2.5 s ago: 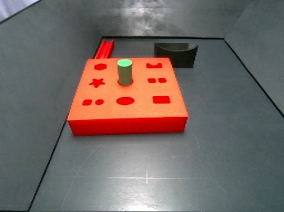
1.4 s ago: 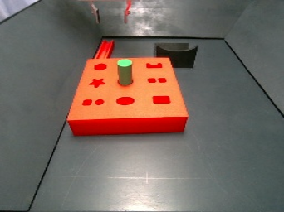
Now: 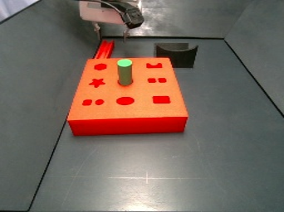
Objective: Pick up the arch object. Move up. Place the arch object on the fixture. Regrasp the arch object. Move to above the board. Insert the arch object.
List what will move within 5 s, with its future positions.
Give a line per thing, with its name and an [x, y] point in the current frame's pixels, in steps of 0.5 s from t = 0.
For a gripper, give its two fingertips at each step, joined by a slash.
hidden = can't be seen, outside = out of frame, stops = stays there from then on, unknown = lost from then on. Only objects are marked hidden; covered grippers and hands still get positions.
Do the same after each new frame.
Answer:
red arch-profile bar: [104, 50] [105, 51] [106, 51] [106, 51] [106, 51] [107, 50] [108, 46] [107, 37] [106, 24] [105, 11] [108, 3]
gripper: [124, 42]/[102, 40] [126, 47]/[104, 45] [129, 50]/[108, 47] [126, 51]/[106, 47] [120, 50]/[111, 48] [121, 49]/[111, 48] [123, 44]/[113, 42] [122, 33]/[112, 32] [122, 21]/[112, 20] [121, 6]/[110, 5] outside

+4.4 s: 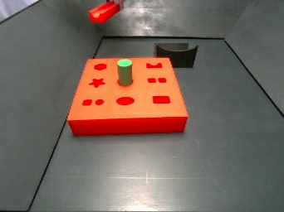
red arch-profile bar: [104, 12] [107, 5] [115, 2] [127, 2] [143, 2] [154, 1] [162, 1] [170, 2] [176, 4] [179, 19] [178, 35]
gripper: [121, 10]/[110, 9] outside outside outside outside [163, 1]/[150, 2] [170, 2]/[157, 2] [179, 3]/[166, 2] [183, 5]/[170, 5] [180, 31]/[168, 31] [180, 48]/[169, 48]

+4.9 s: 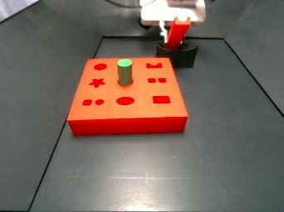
red arch-profile bar: [178, 34] [178, 42] [177, 46] stops
gripper: [180, 46]/[169, 45] [180, 52]/[169, 52] [190, 43]/[165, 43] [194, 23]/[167, 23] [203, 8]/[172, 5] outside outside outside outside outside outside

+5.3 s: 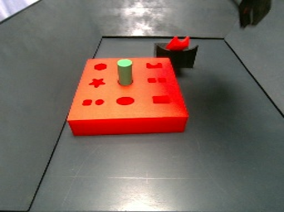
red arch-profile bar: [177, 46] [177, 46] [177, 46] [180, 35] hidden hidden hidden hidden [143, 3] [138, 7] [141, 9]
gripper: outside [197, 25]/[167, 25] [193, 45]/[165, 45] [189, 35]/[177, 34] [197, 9]/[183, 8] outside outside outside outside outside outside

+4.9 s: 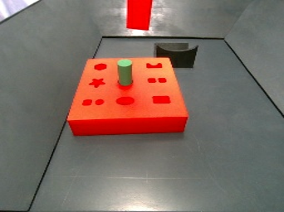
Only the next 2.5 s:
red arch-profile bar: [139, 8] [151, 13] [166, 28] [164, 33] [160, 36] [156, 49]
gripper: outside outside [178, 18]/[161, 16] [175, 23]/[160, 22] [170, 25]/[154, 25] [164, 43]/[150, 44]

